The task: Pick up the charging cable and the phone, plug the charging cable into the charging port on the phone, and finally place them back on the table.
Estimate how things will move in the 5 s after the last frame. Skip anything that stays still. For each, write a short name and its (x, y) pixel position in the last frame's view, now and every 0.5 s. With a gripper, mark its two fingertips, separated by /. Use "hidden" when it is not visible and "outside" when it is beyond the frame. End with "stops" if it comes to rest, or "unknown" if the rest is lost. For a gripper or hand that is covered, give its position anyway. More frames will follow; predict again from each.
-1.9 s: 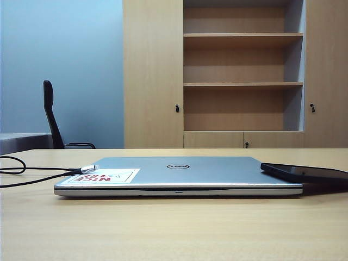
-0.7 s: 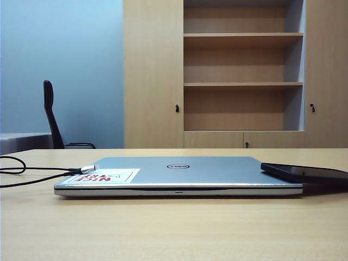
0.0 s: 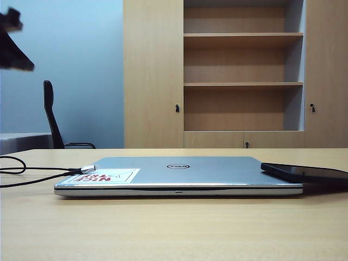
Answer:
black charging cable with silver plug: (38, 175) (38, 175) (38, 175) (38, 175) (38, 175) (38, 175) (38, 175) (38, 174) (41, 166) (52, 146) (56, 141)
robot's left gripper: (31, 67)/(33, 67) (55, 116)/(56, 117) (50, 134)/(63, 152) (52, 153)/(59, 168) (52, 156)/(60, 174) (53, 160)/(60, 178) (58, 165)/(66, 183) (61, 168)/(69, 187) (70, 170)/(71, 171) (114, 121)/(115, 122) (130, 112)/(131, 112)

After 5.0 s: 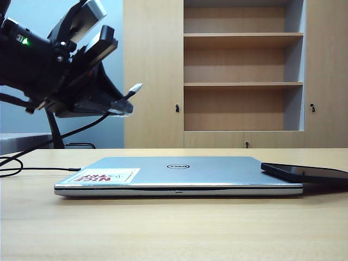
black charging cable with silver plug: (55, 140) (57, 147) stops
black smartphone: (307, 173) (307, 173) (307, 173) (307, 173) (307, 173) (307, 173) (307, 173) (307, 173) (305, 171) (302, 165) (295, 157)
robot's left gripper: (130, 112)/(132, 111) (126, 126)/(128, 125) stops
robot's right gripper: outside (327, 62)/(327, 62) (329, 76)/outside (322, 112)/outside (308, 136)/outside (301, 149)/(339, 193) (308, 152)/(341, 200) (302, 152)/(332, 199) (300, 149)/(328, 194) (306, 158)/(323, 185) (311, 162)/(313, 166)

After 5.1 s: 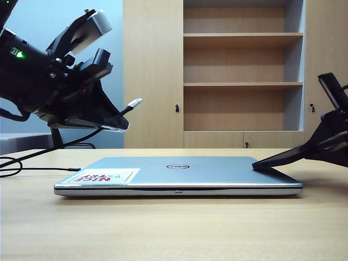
black charging cable with silver plug: (57, 147) (57, 147) (57, 147) (63, 153) (67, 156) (67, 156) (68, 157) (75, 178) (85, 184) (84, 175) (84, 174)
black smartphone: (294, 155) (288, 138) (292, 106) (320, 121) (340, 150) (340, 170) (334, 166) (274, 106) (232, 107) (230, 103) (217, 105)
robot's left gripper: (126, 126)/(128, 125) (126, 126)/(128, 125) (126, 126)/(128, 125) (142, 128)/(144, 128) (143, 138)/(144, 137) (143, 138)/(144, 137) (143, 138)/(144, 137) (152, 171)/(153, 171) (174, 175)/(176, 174) (181, 158)/(184, 157) (186, 153)/(189, 151)
robot's right gripper: (310, 160)/(312, 163) (295, 140)/(297, 143) (297, 98)/(300, 101) outside outside outside outside (254, 106)/(257, 107) (225, 105)/(226, 107) (220, 102)/(221, 104) (215, 102)/(216, 105)

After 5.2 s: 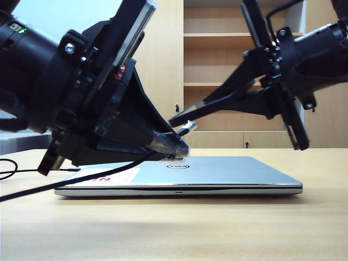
black charging cable with silver plug: (84, 174) (84, 174) (84, 174) (84, 174) (84, 174) (84, 178) (92, 183) (122, 194) (148, 207) (151, 216) (150, 212)
black smartphone: (212, 105) (208, 108) (205, 110) (205, 111) (202, 111) (198, 110) (214, 107) (272, 109) (320, 127) (318, 162) (319, 156)
robot's left gripper: (186, 154)/(189, 152) (186, 154)/(189, 152) (187, 153)/(189, 151) (187, 153)/(189, 151) (189, 147)/(191, 145) (188, 150)/(190, 148) (171, 151)/(213, 108) (157, 71)/(158, 70) (119, 89)/(120, 88) stops
robot's right gripper: (207, 102)/(208, 104) (204, 102)/(206, 104) (204, 107)/(205, 109) (203, 106)/(204, 109) (202, 106)/(203, 108) (196, 104)/(197, 106) (207, 104)/(209, 106) (259, 105)/(260, 107) (318, 136)/(320, 138) (310, 169)/(312, 171) (311, 163)/(313, 164)

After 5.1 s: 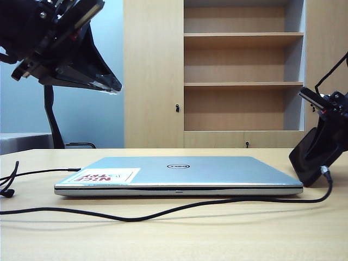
black smartphone: (319, 156) (325, 167) (322, 176) stops
robot's left gripper: (119, 88)/(121, 87) (119, 88)/(121, 87) (117, 68)/(119, 67) (87, 42)/(88, 41) (75, 74)/(77, 73) (76, 78)/(77, 77) (43, 47)/(44, 47) outside outside outside outside
robot's right gripper: (313, 165)/(315, 166) (324, 168)/(344, 177) (336, 99)/(342, 101) outside outside outside outside outside outside outside outside

